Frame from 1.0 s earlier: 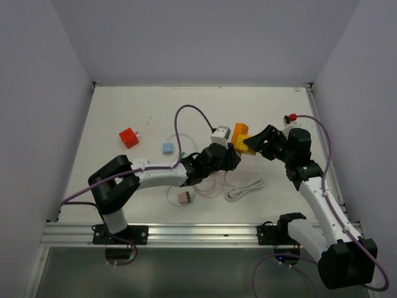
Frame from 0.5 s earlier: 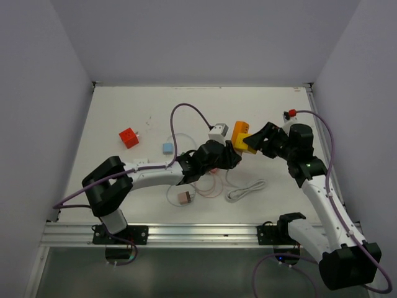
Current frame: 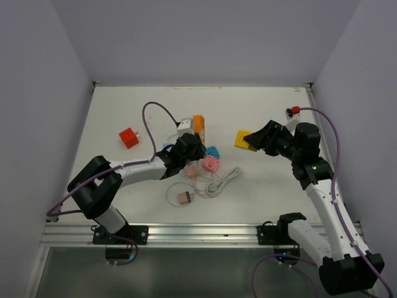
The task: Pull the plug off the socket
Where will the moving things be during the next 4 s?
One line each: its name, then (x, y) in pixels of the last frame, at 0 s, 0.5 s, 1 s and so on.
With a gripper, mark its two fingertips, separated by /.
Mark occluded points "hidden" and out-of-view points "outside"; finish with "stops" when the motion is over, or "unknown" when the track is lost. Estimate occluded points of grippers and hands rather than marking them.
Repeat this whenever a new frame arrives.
orange power strip: (199, 132) (232, 141) (259, 151) (261, 167) (262, 175) stops
yellow cube plug: (246, 140) (258, 138) (267, 137) (263, 141) (249, 148) (235, 153) (231, 156) stops
white bundled cord: (221, 182) (225, 180) (228, 179) (228, 181) stops
robot's left gripper: (199, 149)/(205, 148) (207, 147)/(213, 147) (252, 166)/(258, 169) (245, 170)/(258, 176) (215, 149)/(233, 154) (152, 137)/(174, 135) (130, 142)/(154, 139) (97, 131)/(124, 125) (39, 145)/(66, 130)
robot's right gripper: (245, 138)/(255, 141) (249, 139)/(260, 143) (268, 133)/(280, 137) (261, 138)/(274, 142) (247, 141)/(259, 145) (230, 151)/(242, 152) (225, 150)/(245, 150) (253, 121)/(278, 124) (298, 125)/(326, 130)

